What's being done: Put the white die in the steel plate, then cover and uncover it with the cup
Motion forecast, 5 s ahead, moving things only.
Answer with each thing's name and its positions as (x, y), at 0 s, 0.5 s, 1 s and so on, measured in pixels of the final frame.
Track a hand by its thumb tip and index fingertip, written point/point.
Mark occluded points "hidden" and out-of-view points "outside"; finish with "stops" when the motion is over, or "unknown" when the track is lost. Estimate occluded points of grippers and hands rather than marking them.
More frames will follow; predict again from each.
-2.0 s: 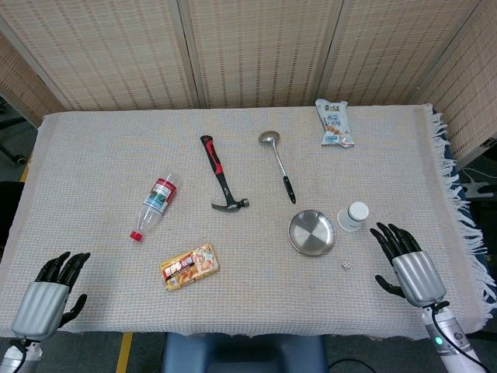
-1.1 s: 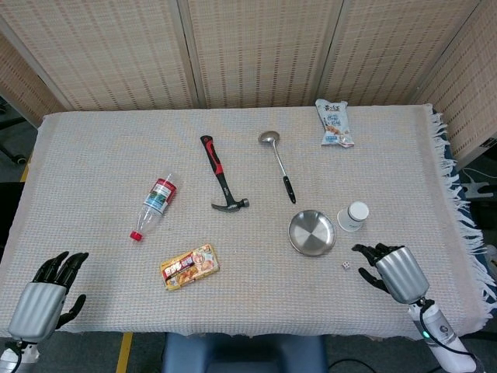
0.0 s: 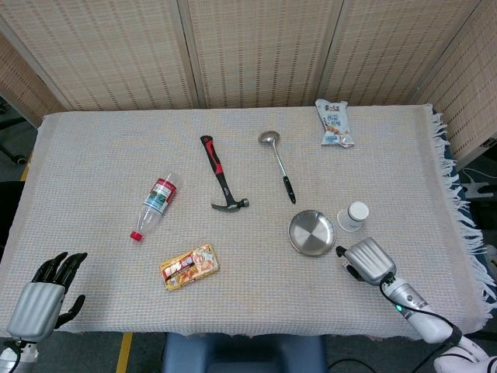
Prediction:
small white die: (346, 265) (346, 265) (346, 265) (346, 265) (348, 266) (343, 262) (322, 238) (307, 247) stops
right robot hand: (348, 267)/(339, 255) (356, 271)/(346, 257) (351, 272)/(342, 259) (349, 271)/(342, 260) (349, 271)/(344, 262) (345, 267)/(339, 257) (324, 242)/(320, 233) (319, 242)/(311, 221) (346, 235)/(335, 199) (360, 234)/(351, 200) (357, 232)/(349, 201)

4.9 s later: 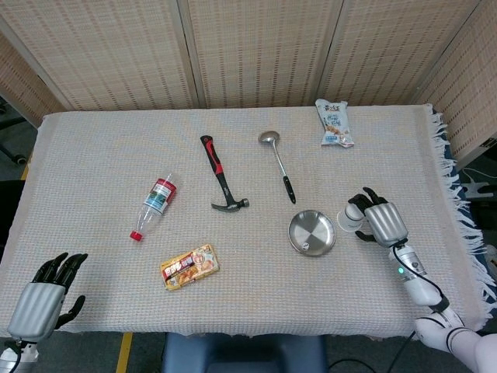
white paper cup: (353, 217) (353, 217) (353, 217) (354, 220) (357, 224) (356, 226) (355, 227) (356, 224) (358, 224) (349, 227) (324, 229)
right robot hand: (357, 232)/(349, 201) (354, 232)/(346, 202) (353, 232)/(345, 199) (349, 230)/(349, 213) (349, 231)/(353, 222) (349, 232)/(346, 211) (349, 231)/(343, 201) (354, 229)/(346, 209) (355, 228)/(349, 216) (341, 226)/(339, 221) (317, 230)/(315, 224)

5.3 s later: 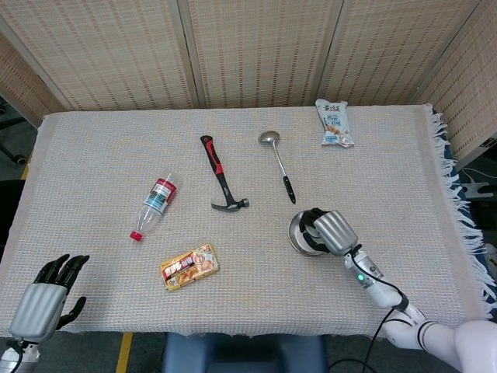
white paper cup: (313, 232) (310, 236) (314, 230) (314, 228) (310, 232) (318, 226) (317, 228) (316, 229) (320, 228) stops
right robot hand: (305, 235)/(302, 230) (301, 239)/(298, 234) (303, 233)/(300, 228) (304, 229)/(301, 224) (300, 234)/(297, 230) (307, 227)/(305, 222) (307, 229)/(304, 224) (305, 230)/(302, 226) (310, 228)/(307, 224) stops

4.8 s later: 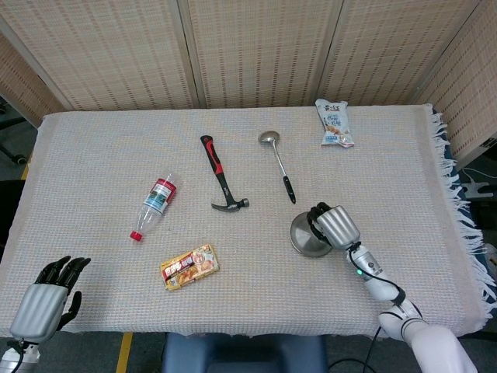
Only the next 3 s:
white paper cup: (322, 226) (326, 225) (365, 229) (372, 229) (363, 225) stops
right robot hand: (312, 227)/(310, 222) (315, 227)/(312, 223) (354, 228)/(352, 224) (362, 232)/(361, 220) (362, 236)/(359, 206) (366, 251)/(365, 206) (369, 262)/(367, 214)

